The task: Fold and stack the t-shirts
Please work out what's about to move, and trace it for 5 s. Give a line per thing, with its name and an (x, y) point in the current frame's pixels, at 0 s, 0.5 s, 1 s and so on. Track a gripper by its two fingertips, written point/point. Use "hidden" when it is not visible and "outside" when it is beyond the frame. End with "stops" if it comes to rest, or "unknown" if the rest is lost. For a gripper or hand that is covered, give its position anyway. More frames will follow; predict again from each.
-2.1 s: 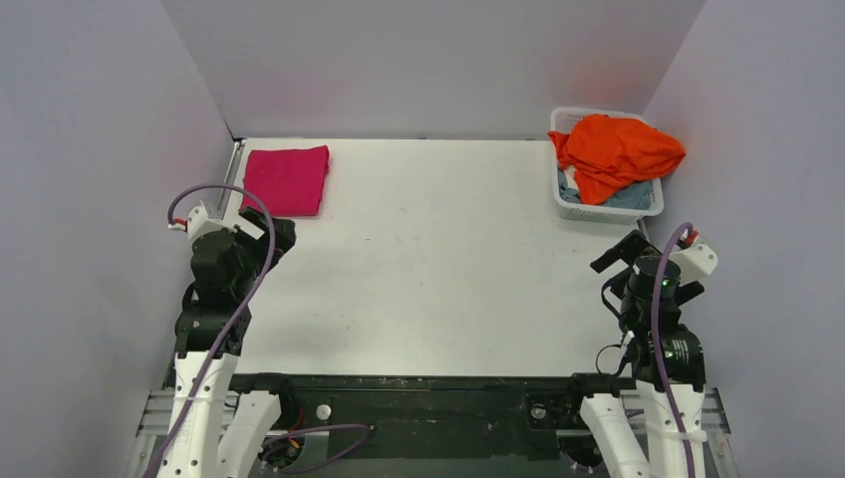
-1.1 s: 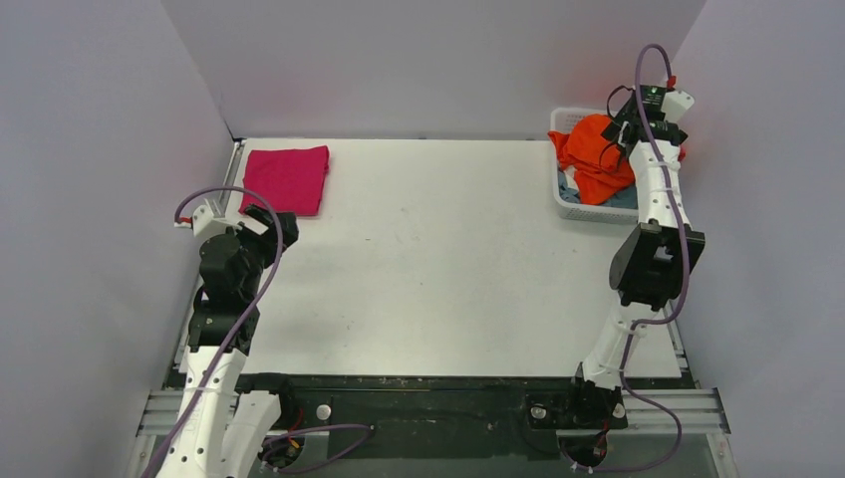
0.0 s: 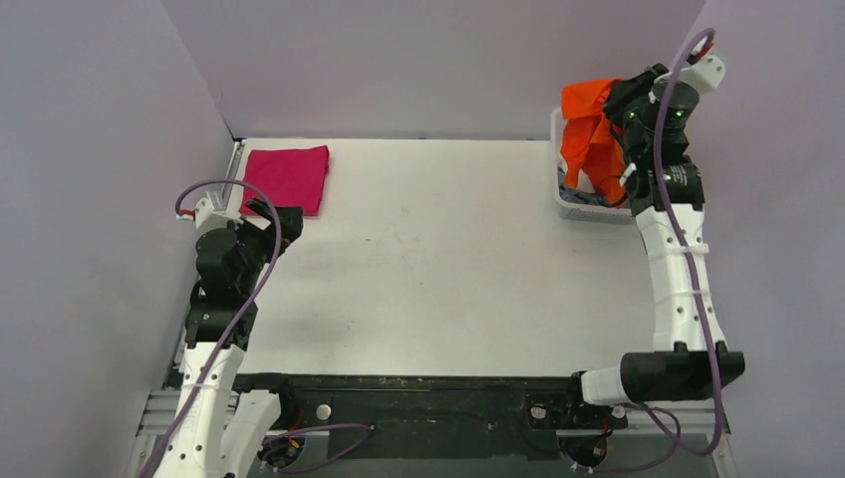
orange t-shirt: (597, 137) (496, 149) (468, 199) (470, 255) (470, 264) (470, 265) (468, 267) (453, 246) (421, 213) (383, 209) (410, 204)
robot's left gripper: (274, 229)/(299, 207) (281, 245)/(304, 221) (279, 266)/(301, 239) (324, 274)/(347, 251) (387, 237)/(416, 226) (416, 243)/(418, 242) (413, 245)/(413, 245) (393, 219)/(393, 219) (307, 136)/(307, 136) (211, 116)/(211, 116) (312, 67)/(312, 67)
robot's right gripper: (622, 80)/(622, 80) (510, 66)/(510, 66) (490, 219)/(490, 219) (537, 247)/(575, 262) (486, 241)/(520, 245) (482, 248)/(505, 250) (493, 252)/(500, 253) (536, 235)/(536, 235) (560, 174)/(560, 174) (595, 147)/(595, 147) (560, 107)/(560, 107)

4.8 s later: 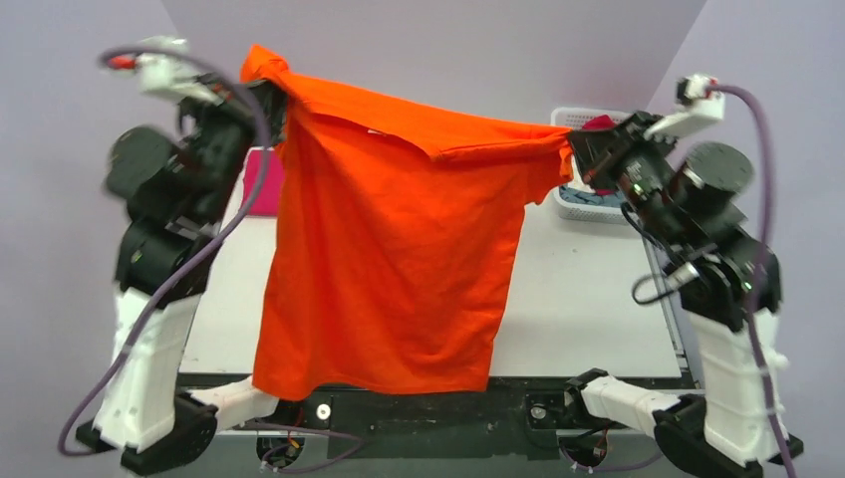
orange t-shirt: (393, 238) (445, 137) (445, 166) (444, 221) (444, 230) (444, 233) (420, 258) (413, 265) (416, 262) (437, 241) (449, 231)
robot's left gripper: (287, 74)/(287, 74) (340, 37)/(340, 37) (356, 171)/(361, 170) (318, 261)/(346, 246) (361, 235)/(389, 222) (376, 254)/(402, 241) (313, 261)/(338, 241) (333, 266)/(359, 247) (353, 275)/(380, 259) (395, 203)/(424, 195) (376, 223)/(409, 219)
robot's right gripper: (570, 118)/(570, 118) (580, 55)/(580, 55) (534, 177)/(534, 177) (495, 294)/(530, 291) (492, 261)/(528, 264) (471, 302)/(502, 301) (359, 384)/(379, 357) (448, 235)/(479, 235) (475, 236)/(504, 239) (497, 288)/(526, 296) (518, 250)/(552, 266)

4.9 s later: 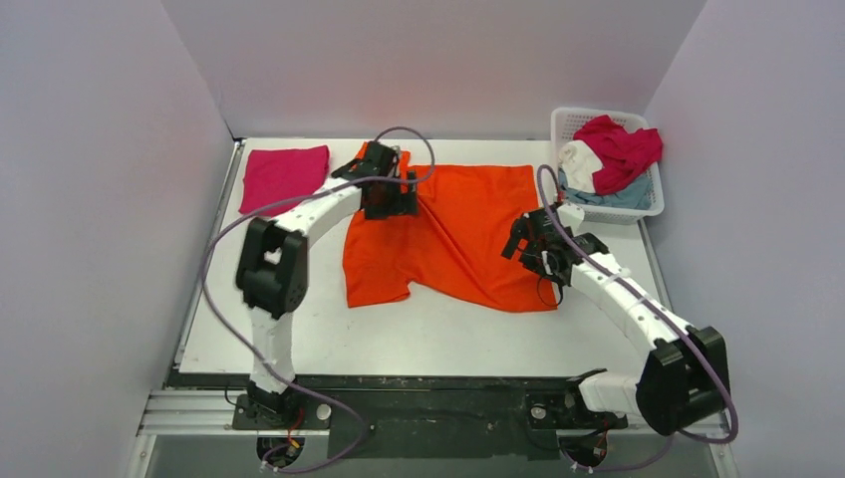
orange t-shirt: (449, 231) (449, 230) (449, 230) (449, 230) (449, 230) (449, 230) (448, 230) (445, 211) (410, 185) (409, 228) (421, 183)
robot's left gripper: (386, 216)/(418, 213) (320, 291)/(347, 275) (344, 297)/(361, 287) (358, 293)/(366, 289) (357, 295)/(357, 295) (356, 297)/(356, 297) (356, 297)/(356, 297) (356, 206)/(356, 206) (231, 72)/(231, 72) (209, 64)/(209, 64) (293, 45)/(293, 45)
robot's right gripper: (510, 253)/(544, 268) (552, 287)/(583, 308) (548, 287)/(576, 307) (543, 289)/(571, 308) (543, 295)/(566, 310) (543, 296)/(558, 304) (542, 301)/(543, 301) (553, 218)/(553, 218) (627, 148)/(627, 148) (636, 141)/(636, 141) (577, 92)/(577, 92)

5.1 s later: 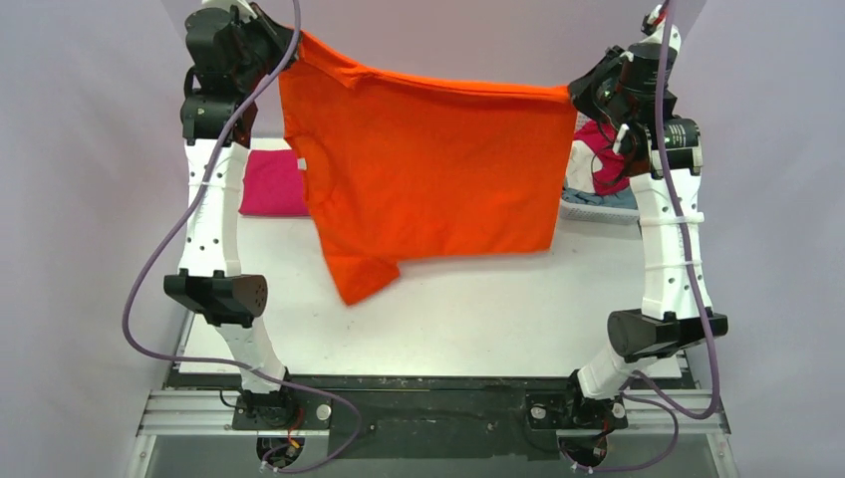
orange t-shirt: (424, 168) (422, 119) (436, 213) (439, 239) (437, 257) stops
robot's left gripper: (294, 30)/(294, 30) (303, 99)/(303, 99) (341, 272)/(341, 272) (338, 316)/(338, 316) (316, 350)/(338, 332) (308, 343)/(334, 322) (329, 358)/(337, 351) (333, 350)/(333, 350) (340, 360)/(340, 360) (339, 364)/(339, 364) (347, 360)/(347, 360)
robot's right gripper: (577, 75)/(577, 75) (579, 124)/(579, 124) (545, 251)/(545, 251) (548, 296)/(548, 296) (550, 308)/(583, 324) (560, 298)/(595, 318) (552, 315)/(582, 337) (548, 313)/(577, 335) (546, 327)/(561, 340) (550, 333)/(552, 335) (551, 341)/(551, 341)

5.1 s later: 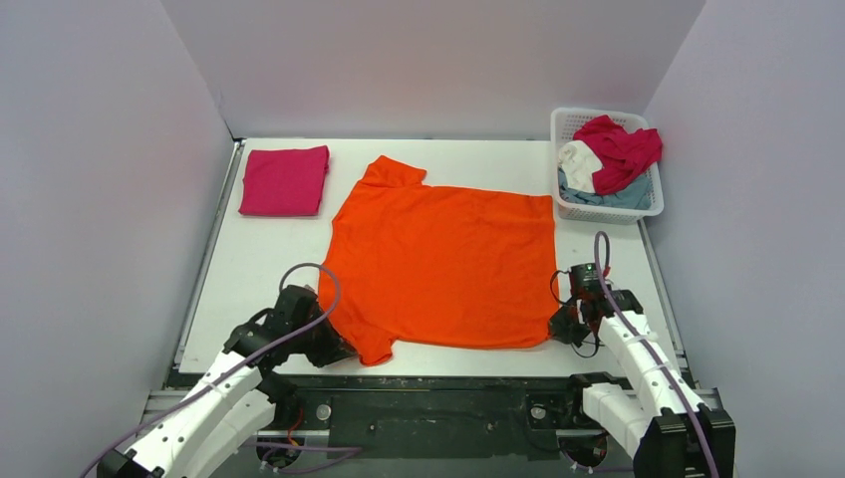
orange t-shirt: (437, 264) (440, 254) (440, 244) (440, 236) (440, 235) (440, 235) (440, 235) (436, 243) (430, 265) (427, 287) (428, 295)
robot's left gripper: (355, 352)/(355, 352) (366, 279)/(366, 279) (362, 245)/(362, 245) (365, 227)/(365, 227) (366, 214)/(366, 214) (345, 209)/(372, 199) (343, 248)/(371, 237) (326, 270)/(353, 254) (313, 320)/(341, 297) (307, 334)/(334, 309) (300, 342)/(326, 315)
robot's right gripper: (550, 331)/(550, 331) (544, 291)/(544, 291) (548, 278)/(548, 278) (551, 269)/(551, 269) (552, 268)/(552, 268) (551, 233)/(575, 256) (511, 259)/(540, 272) (514, 273)/(542, 286) (514, 292)/(542, 306) (511, 317)/(539, 333) (513, 328)/(540, 346)

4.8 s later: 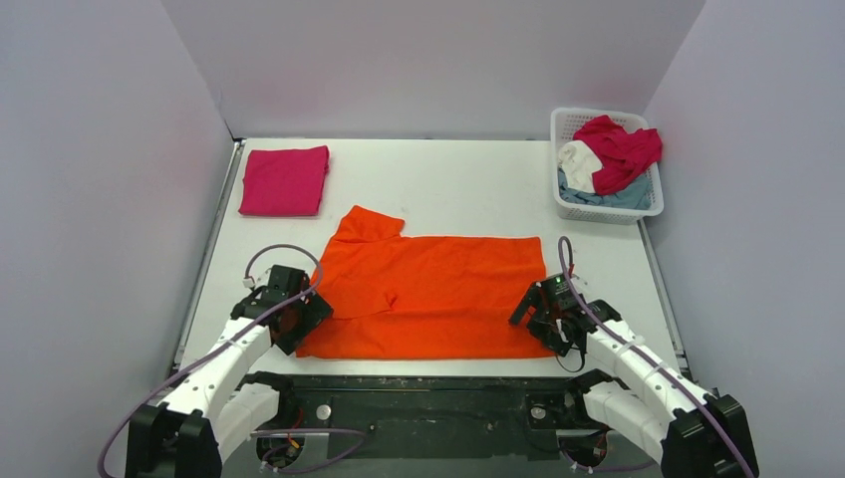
robot's left gripper: (302, 343)/(329, 316) (301, 320)/(327, 293) (326, 208)/(359, 193) (355, 189)/(381, 188) (360, 209)/(376, 209) (364, 210)/(365, 210) (366, 211)/(366, 211) (365, 209)/(365, 209) (366, 208)/(366, 208) (366, 208)/(366, 208) (362, 225)/(362, 225)
robot's right gripper: (511, 324)/(538, 341) (518, 316)/(549, 333) (535, 255)/(569, 275) (538, 245)/(572, 263) (539, 249)/(573, 267) (539, 251)/(572, 267) (540, 239)/(559, 248) (540, 244)/(551, 249) (540, 244)/(546, 246) stops

